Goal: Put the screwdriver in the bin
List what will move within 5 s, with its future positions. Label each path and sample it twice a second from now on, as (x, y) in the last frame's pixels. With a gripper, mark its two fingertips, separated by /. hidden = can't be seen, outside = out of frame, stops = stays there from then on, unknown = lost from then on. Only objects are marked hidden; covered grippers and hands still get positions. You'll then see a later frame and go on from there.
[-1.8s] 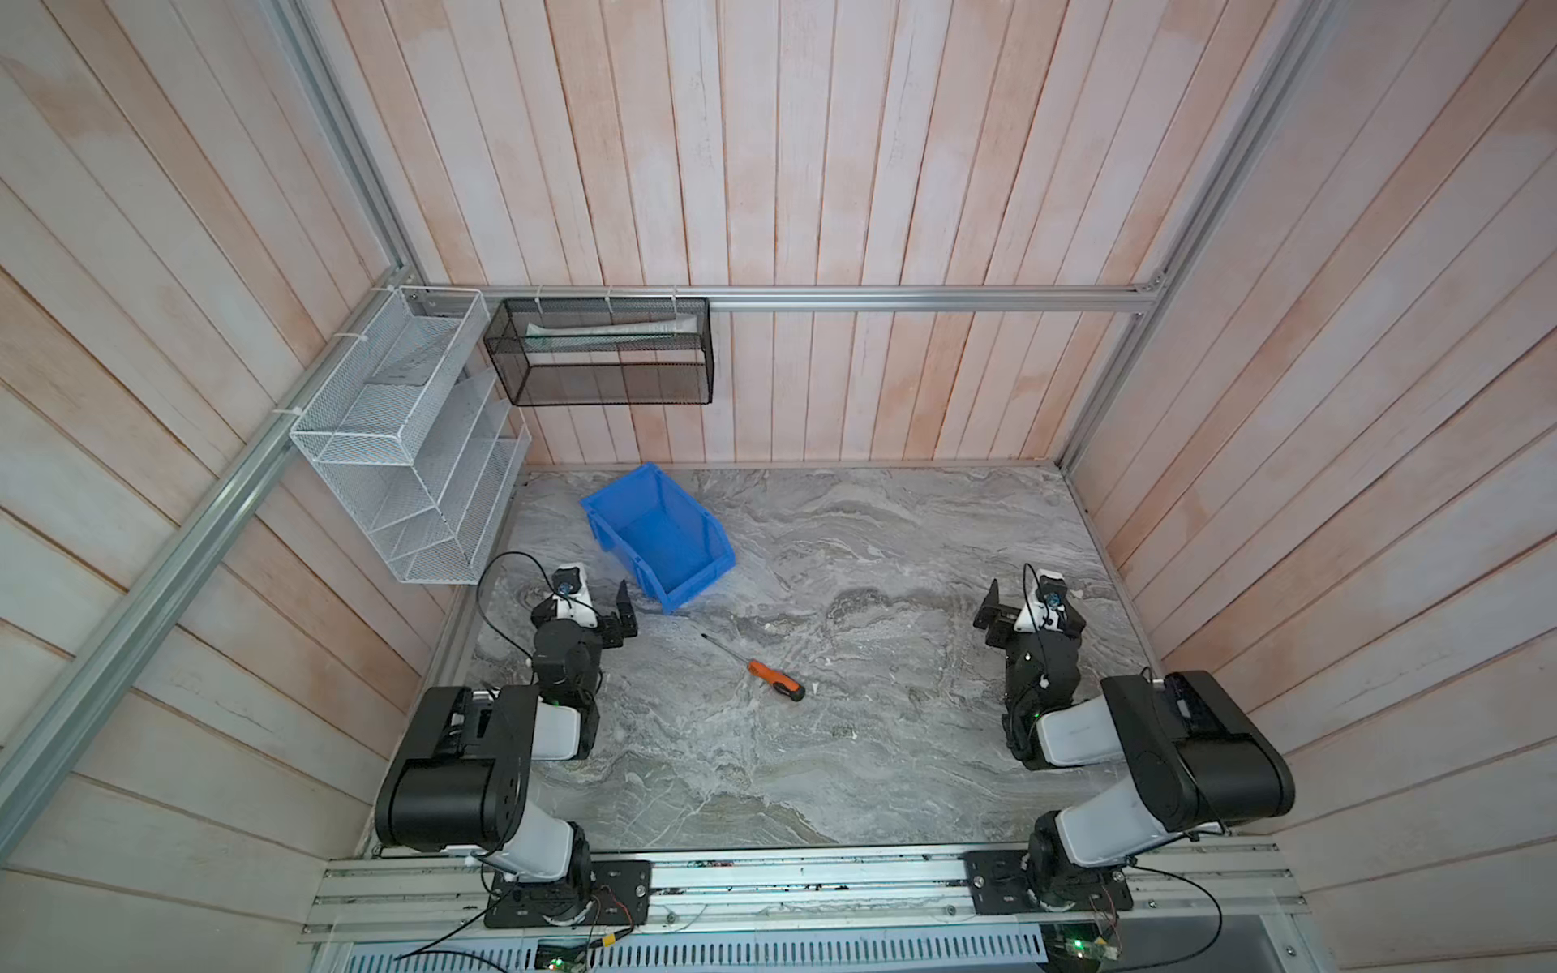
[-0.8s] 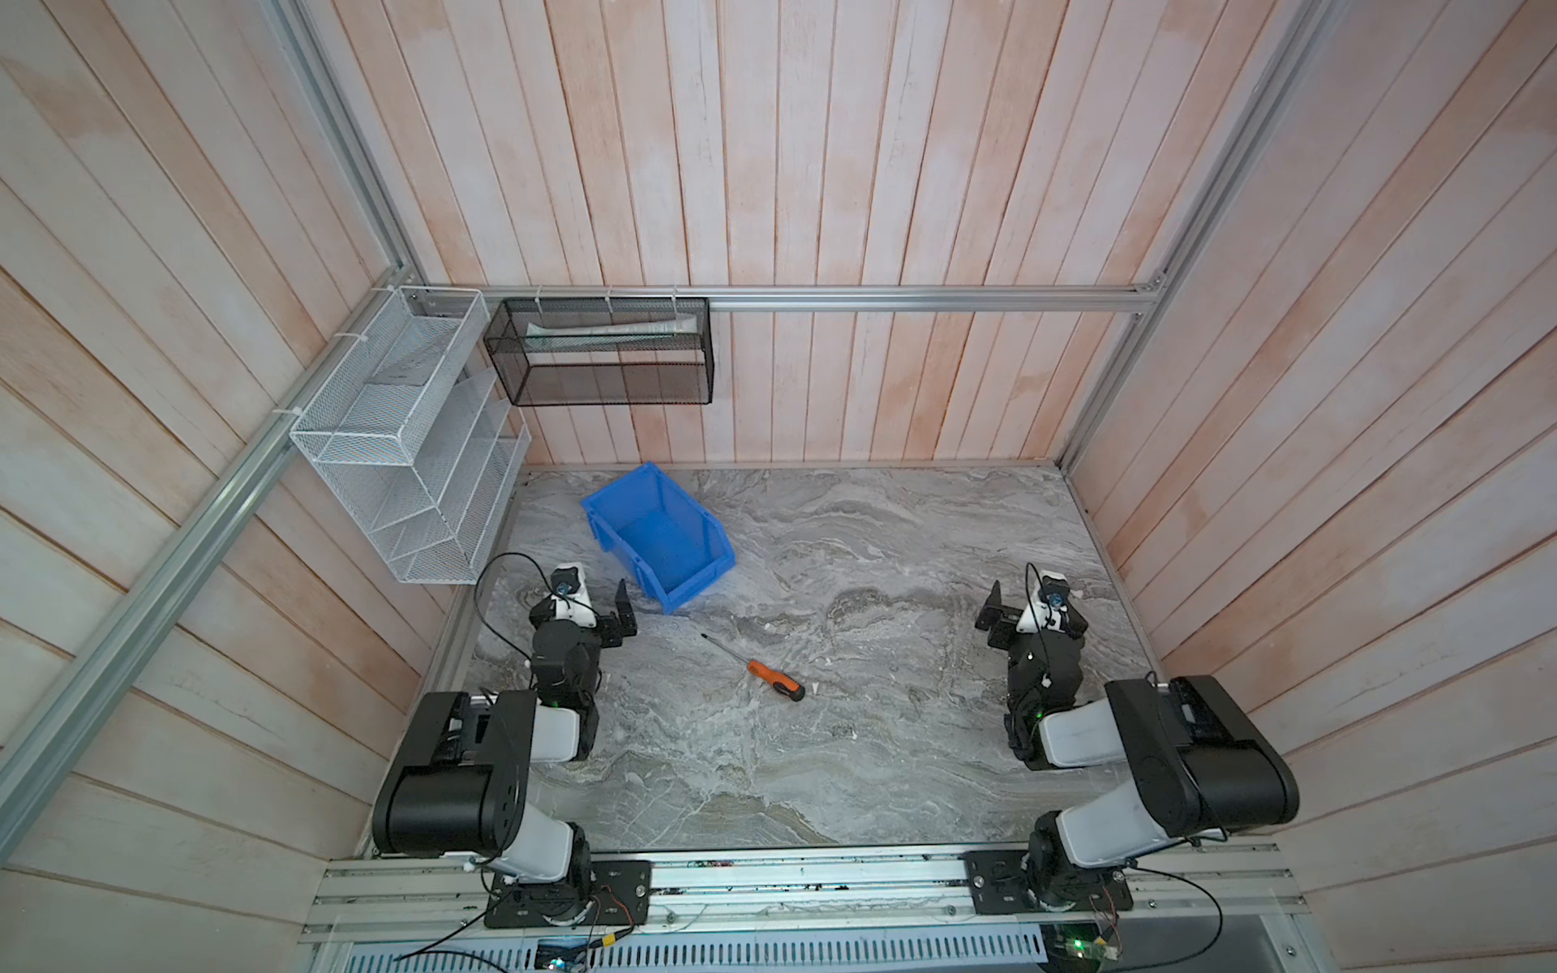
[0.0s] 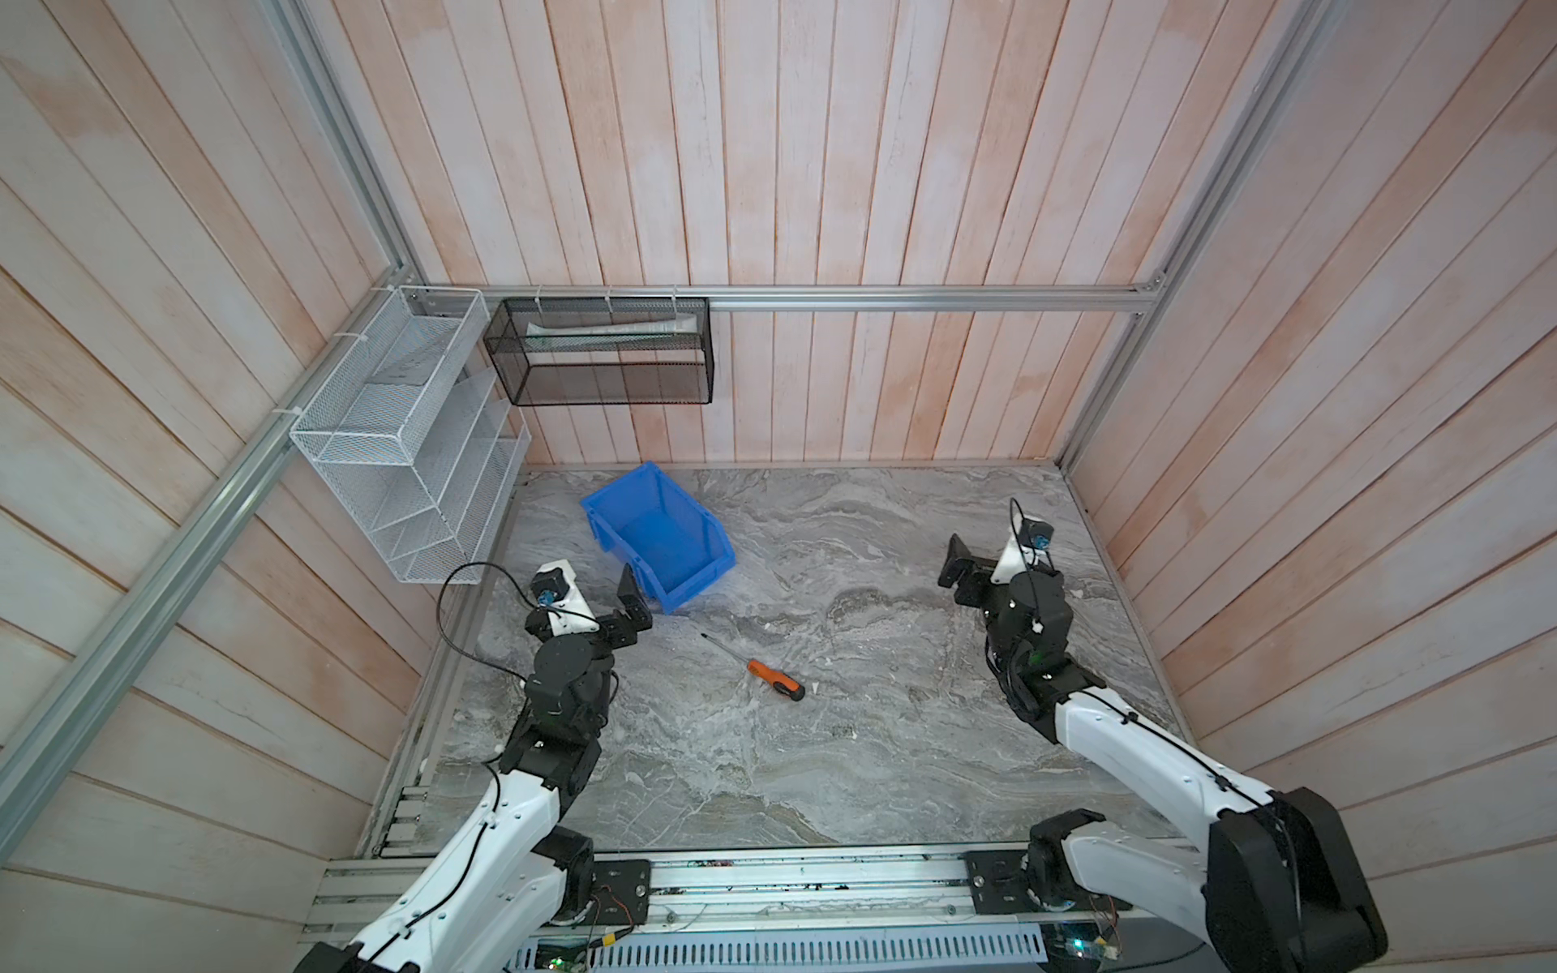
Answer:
orange-handled screwdriver: (757, 669) (757, 669) (757, 669) (757, 669) (759, 667) (754, 640) (705, 552) (668, 533) (664, 537) (667, 536) (659, 551)
left gripper: (550, 579)/(628, 564) (640, 603)/(701, 606) (630, 606)/(684, 613) (630, 606)/(684, 615) (626, 604)/(680, 614) (611, 589)/(666, 592) (593, 573)/(647, 561) (576, 563)/(628, 544) stops
right gripper: (954, 535)/(1022, 555) (813, 635)/(864, 630) (766, 688)/(805, 666) (774, 696)/(798, 674) (776, 694)/(794, 680) (771, 668)/(788, 658) (719, 584)/(736, 575) (674, 561)/(689, 551) (664, 562)/(679, 552) stops

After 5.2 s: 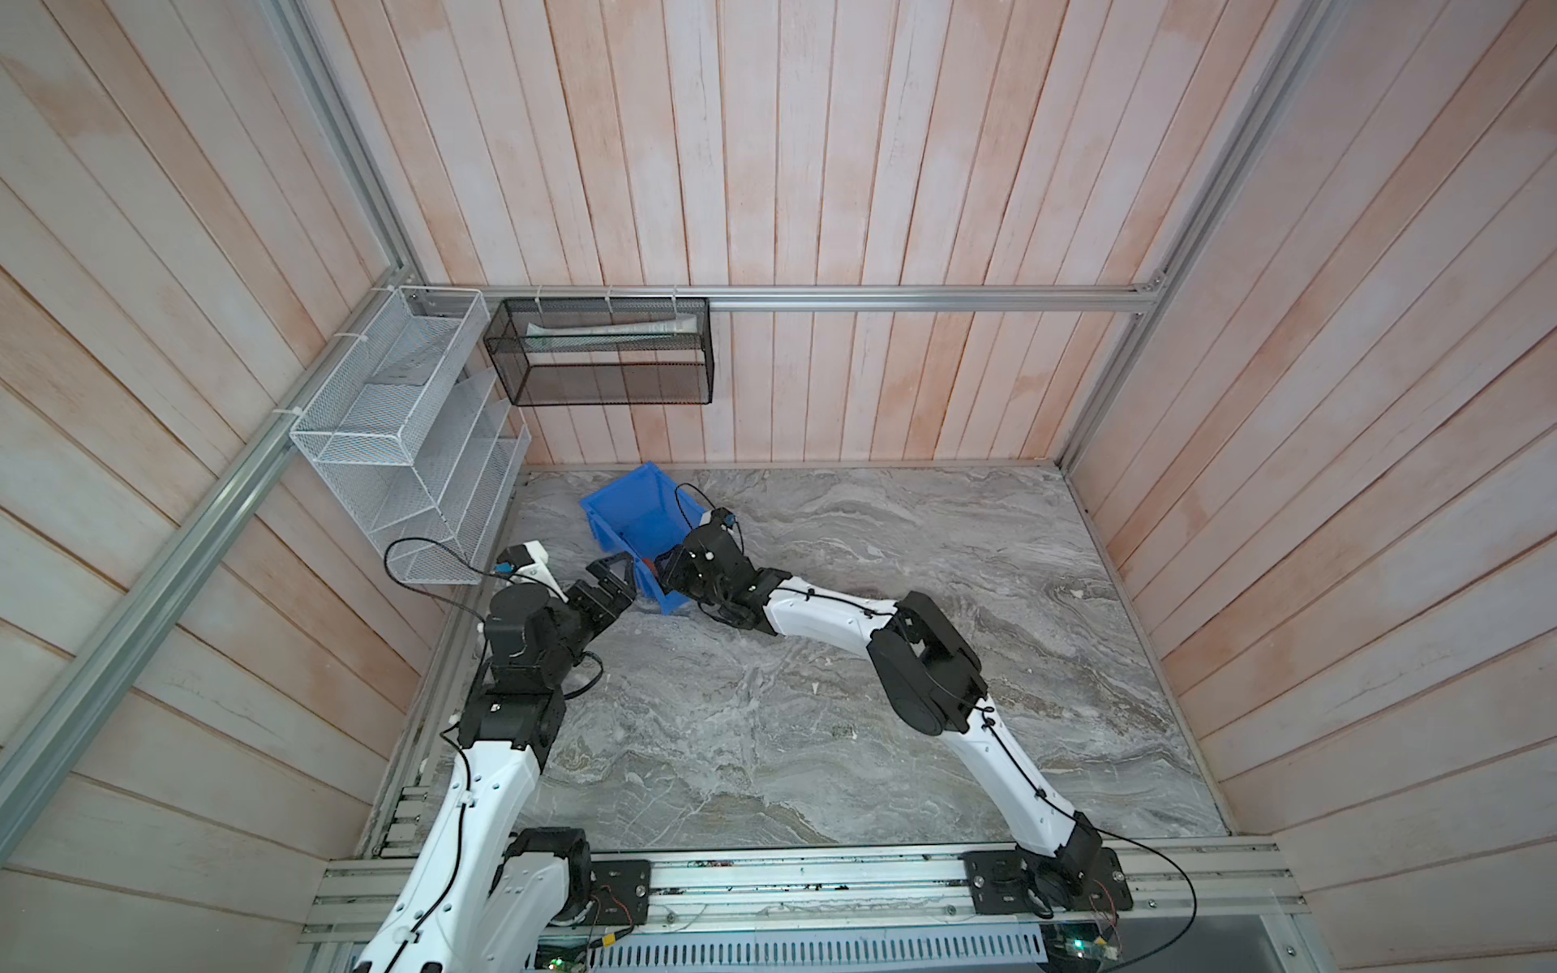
left gripper: (579, 572)/(628, 555) (579, 572)/(628, 555) (577, 570)/(625, 552) (556, 567)/(602, 542) (521, 603)/(576, 574) (528, 613)/(594, 587) (543, 594)/(612, 578) stops
right gripper: (652, 567)/(681, 545) (645, 562)/(679, 540) (688, 532)/(720, 525) (909, 521)/(949, 548) (1015, 592)/(1080, 632) (1015, 597)/(1084, 633) (1020, 602)/(1093, 635) (1021, 606)/(1099, 634) (1018, 587)/(1090, 611) (1011, 573)/(1080, 591) (1002, 578)/(1072, 591)

